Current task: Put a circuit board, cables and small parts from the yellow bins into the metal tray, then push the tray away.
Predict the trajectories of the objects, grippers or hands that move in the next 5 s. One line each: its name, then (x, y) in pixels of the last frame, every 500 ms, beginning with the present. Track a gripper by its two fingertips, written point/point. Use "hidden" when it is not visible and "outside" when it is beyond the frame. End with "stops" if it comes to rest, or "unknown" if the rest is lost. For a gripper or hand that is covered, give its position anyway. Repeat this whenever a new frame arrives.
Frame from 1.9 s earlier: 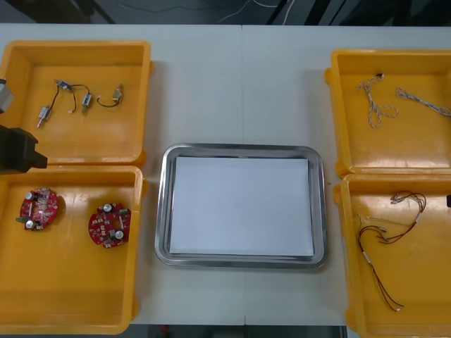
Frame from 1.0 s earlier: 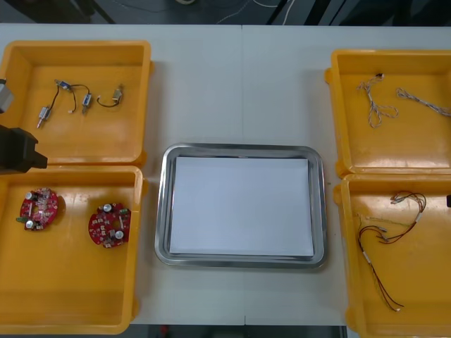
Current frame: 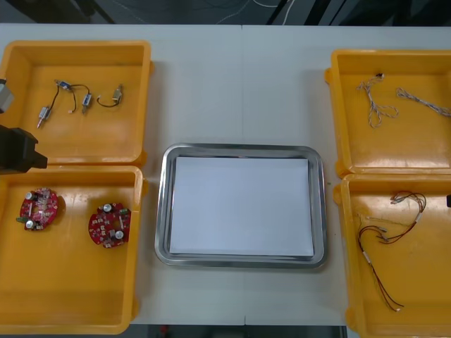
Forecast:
left gripper: (46, 160)/(46, 166) (46, 160)/(46, 166) (46, 160)/(46, 166) (46, 160)/(46, 166) (46, 160)/(46, 166) (50, 164)/(49, 171) (51, 172)/(50, 178) (47, 180)/(47, 186) (39, 186)/(38, 192) (30, 191)/(30, 197) (29, 196)/(28, 202)
right gripper: (447, 198)/(447, 204) (447, 198)/(447, 204) (447, 198)/(447, 204) (447, 198)/(447, 204) (447, 198)/(447, 204) (441, 201)/(441, 207) (424, 205)/(424, 211) (399, 212)/(398, 218) (383, 219)/(383, 225) (373, 223)/(372, 231) (368, 225)/(367, 237)

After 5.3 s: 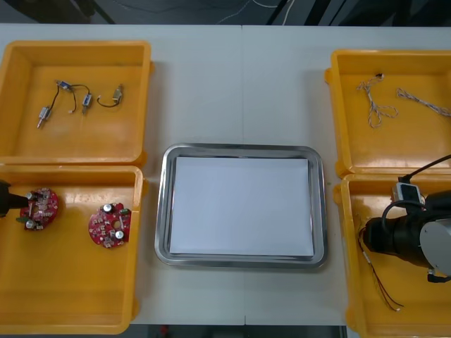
round red circuit board: (39, 209) (39, 209) (39, 209) (38, 209) (37, 208) (34, 208) (28, 209) (42, 219) (46, 231) (51, 244) (55, 252)
red, black and yellow cable: (374, 257) (374, 254) (374, 251) (374, 248) (379, 242) (391, 231) (405, 223) (410, 222) (415, 231) (419, 239) (424, 242)
red, black and yellow cable: (407, 217) (407, 217) (407, 217) (407, 217) (407, 217) (406, 218) (405, 220) (405, 223) (407, 225) (409, 228) (409, 228)
left gripper: (28, 199)/(27, 205) (34, 207)/(34, 212) (41, 214)/(40, 220) (42, 220)/(42, 225) (39, 220)/(39, 225) (37, 221)/(36, 226) (30, 221)/(29, 227) (40, 232)/(39, 238) (44, 245)/(43, 251) (48, 258)/(47, 263) (53, 266)/(52, 271)
right gripper: (366, 227)/(364, 241) (366, 229)/(365, 241) (366, 232)/(365, 240) (370, 235)/(369, 242) (384, 233)/(384, 239) (408, 225)/(407, 230) (433, 222)/(433, 227) (445, 230)/(445, 236) outside outside outside

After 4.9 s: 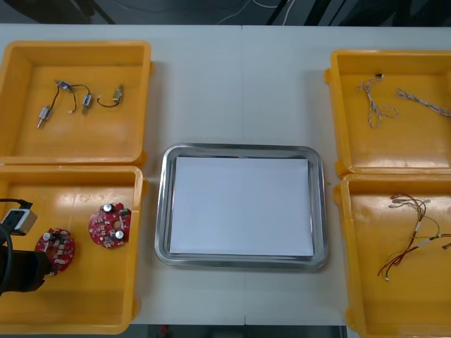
red, black and yellow cable: (423, 241) (430, 246) (431, 249) (431, 253) stops
left gripper: (52, 266)/(51, 271) (54, 265)/(54, 270) (58, 265)/(58, 270) (51, 254)/(50, 260) (41, 233)/(39, 240) (31, 215)/(30, 221) outside outside (14, 200)/(11, 204) (19, 225)/(14, 233) (24, 236)/(7, 263)
right gripper: outside outside outside outside outside (444, 231)/(444, 238) (442, 234)/(448, 246) (437, 237)/(450, 254) (424, 242)/(446, 265) (418, 244)/(438, 267) (417, 245)/(435, 266)

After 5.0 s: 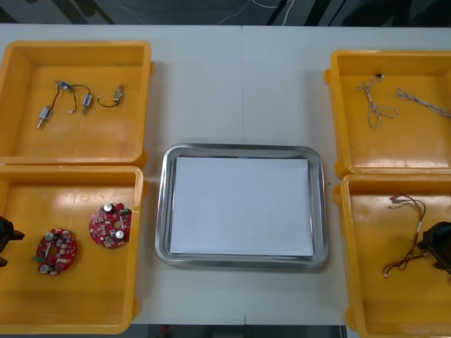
round red circuit board: (56, 252) (56, 252) (56, 252) (56, 252) (56, 253) (56, 257) (57, 260) (59, 262) (62, 264) stops
red, black and yellow cable: (430, 254) (428, 258) (436, 260) (445, 263) (450, 265) hidden hidden hidden hidden hidden (391, 235)
red, black and yellow cable: (410, 229) (409, 230) (417, 233) (425, 236) (430, 237) (431, 233) (433, 230) (434, 227) (436, 223) (437, 219) (413, 220)
left gripper: (24, 236)/(7, 263) (37, 244)/(20, 269) (40, 245)/(23, 271) (43, 247)/(26, 273) (44, 249)/(28, 273) (42, 253)/(31, 270) (40, 257)/(34, 266) (37, 261)/(32, 268) (32, 264)/(27, 272) (26, 258)/(20, 267) (23, 250)/(14, 264)
right gripper: (417, 245)/(435, 266) (424, 252)/(430, 260) outside outside outside outside outside outside outside outside outside

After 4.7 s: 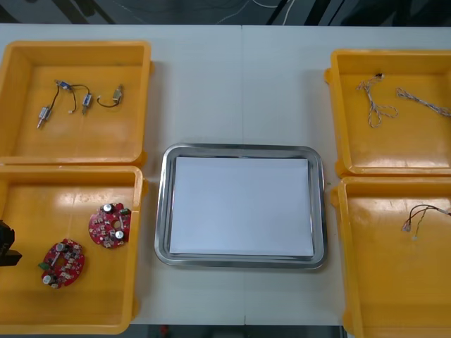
round red circuit board: (63, 263) (63, 263) (63, 263) (63, 263) (63, 263) (63, 263) (63, 263) (63, 266) (63, 267) (44, 268) (22, 261)
red, black and yellow cable: (440, 218) (394, 222) stops
left gripper: (22, 256)/(16, 264) (24, 246)/(13, 263) (27, 240)/(7, 268) (37, 241)/(17, 267) (46, 243)/(27, 268) (51, 251)/(33, 277) (53, 256)/(35, 282) (53, 262)/(43, 274) (53, 264)/(46, 272) (35, 263)/(28, 271) (11, 254)/(5, 262)
right gripper: outside outside outside outside (443, 213)/(443, 220) (430, 222)/(429, 229) (424, 224)/(423, 230) (419, 224)/(417, 230) (398, 230)/(396, 236) (386, 236)/(383, 242) (377, 242)/(375, 248)

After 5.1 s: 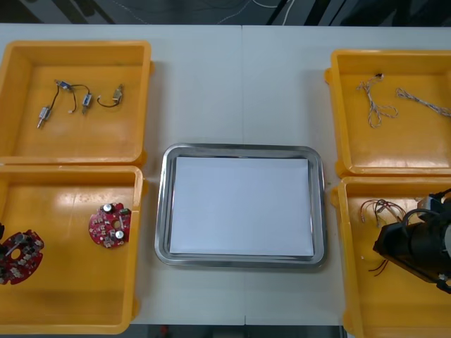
round red circuit board: (18, 258) (41, 218) (79, 196) (127, 192) (162, 200) (189, 210) (196, 219) (200, 229) stops
left gripper: (6, 250)/(1, 258) (34, 207)/(27, 214) (74, 181)/(66, 186) (125, 176)/(116, 179) (162, 184)/(153, 187) (190, 195)/(181, 197) (196, 205)/(188, 206) (200, 215)/(191, 217) (201, 214)/(188, 217) (207, 211)/(182, 218) (209, 211)/(179, 218)
right gripper: (376, 244)/(373, 249) (365, 251)/(366, 263) (360, 257)/(363, 268) (373, 259)/(377, 268) (381, 255)/(384, 264) (385, 252)/(388, 260) (382, 249)/(387, 256) (376, 242)/(381, 252) (367, 245)/(373, 258) (363, 251)/(370, 265) (360, 252)/(370, 267)

